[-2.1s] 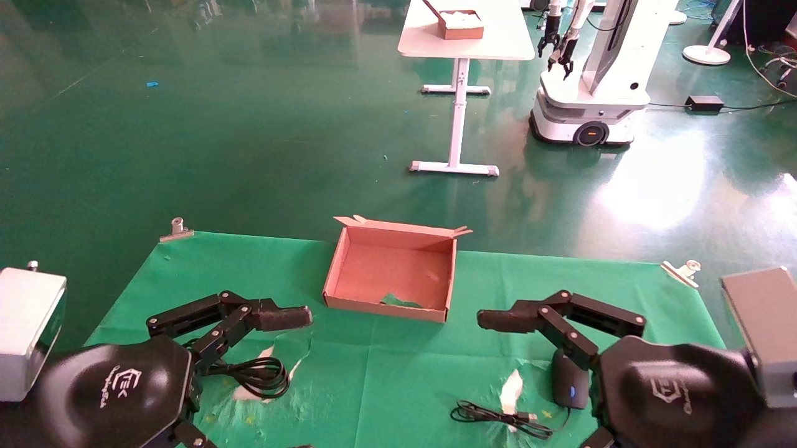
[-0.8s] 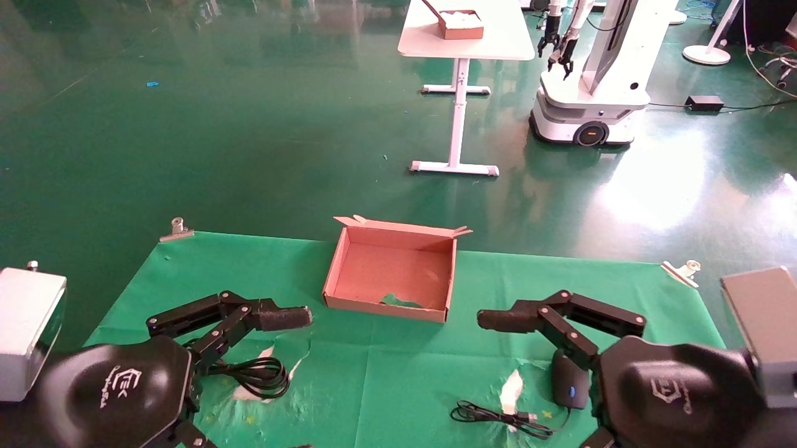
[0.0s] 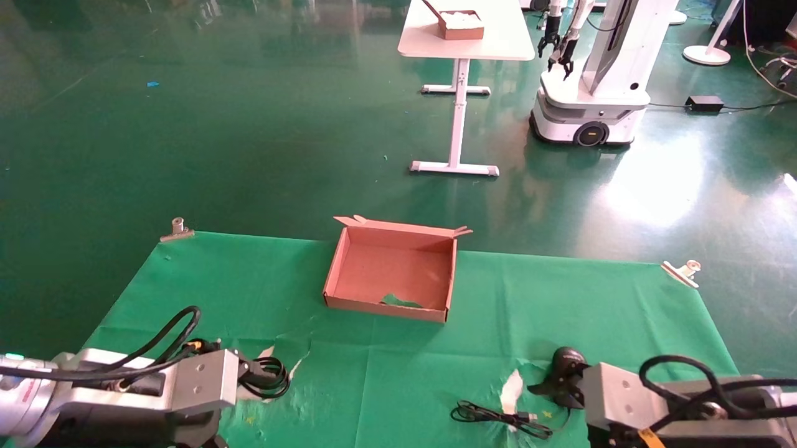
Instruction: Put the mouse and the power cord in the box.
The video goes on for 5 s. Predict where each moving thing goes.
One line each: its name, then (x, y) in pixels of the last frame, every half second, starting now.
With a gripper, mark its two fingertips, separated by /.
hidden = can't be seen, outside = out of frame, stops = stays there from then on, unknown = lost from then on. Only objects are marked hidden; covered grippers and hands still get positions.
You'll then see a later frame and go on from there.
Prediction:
coiled black power cord: (239, 377) (239, 377) (239, 377) (239, 377) (239, 377) (239, 377) (239, 375) (239, 367) (236, 360) (236, 340) (298, 270)
black wired mouse: (563, 385) (563, 385) (563, 385) (563, 385) (563, 385) (563, 385) (563, 385) (563, 385) (563, 385) (565, 382) (576, 365)
robot's left gripper: outside/(274, 395) (242, 431)/(246, 374) (227, 390)/(230, 342) (230, 386)/(231, 340) (230, 385)/(232, 339) (230, 384)/(232, 339) (231, 381)/(233, 342) (233, 373)/(234, 351) (234, 366)/(235, 358) (226, 348)/(226, 341) (299, 279)/(298, 273)
robot's right gripper: outside/(530, 392) outside/(532, 385) outside/(546, 381) outside/(542, 392) (508, 435)/(510, 381) (506, 434)/(507, 383) (505, 431)/(506, 387) (502, 422)/(503, 397) (501, 413)/(502, 405) (503, 404)/(503, 400) (548, 347)/(549, 343)

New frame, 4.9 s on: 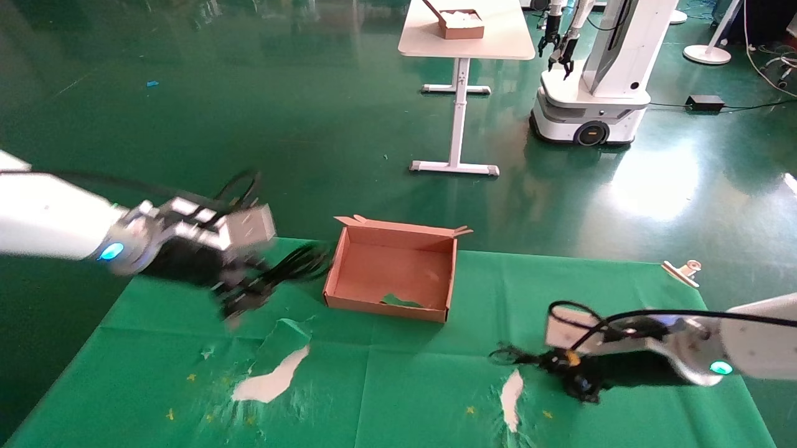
coiled black power cord: (276, 276) (386, 246) (400, 249) (406, 269) (421, 292) stops
black wired mouse: (572, 372) (594, 337) (594, 333) (585, 333) (553, 324) (462, 278) (396, 277) (396, 282) (399, 287) stops
robot's left gripper: (276, 294)/(275, 288) (363, 250)/(362, 244) (379, 254)/(378, 247) (382, 257)/(380, 243) (332, 236)/(324, 206) (245, 228)/(227, 190) stops
robot's right gripper: (536, 361)/(536, 357) (587, 306)/(588, 302) (597, 287)/(599, 283) (585, 284)/(587, 280) (561, 257)/(562, 253) (470, 206)/(471, 202) (392, 225)/(392, 221) (400, 244)/(400, 240) (401, 246)/(401, 238) (399, 263)/(401, 237) (395, 303)/(407, 260)

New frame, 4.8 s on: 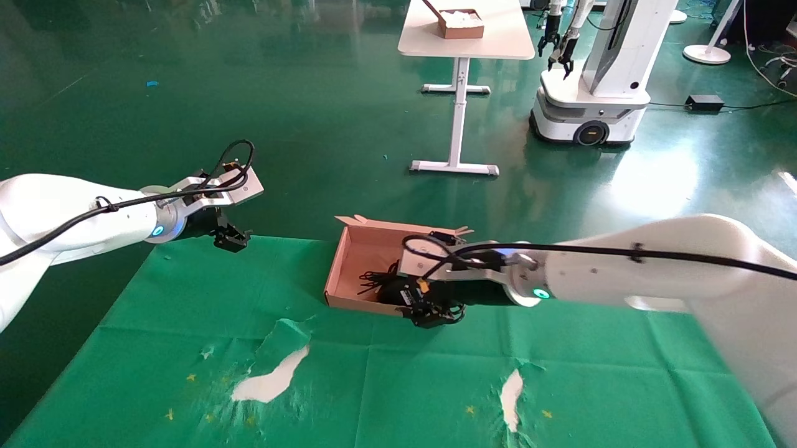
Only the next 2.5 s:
robot's left gripper: (244, 230)/(225, 190) (248, 235)/(229, 195) (299, 280)/(276, 245) (342, 305)/(317, 270) (350, 320)/(328, 274) (318, 398)/(309, 309)
robot's right gripper: (396, 288)/(403, 251) (397, 318)/(415, 268) (416, 338)/(437, 279) (460, 388)/(474, 302) (486, 429)/(492, 321) (486, 429)/(492, 321)

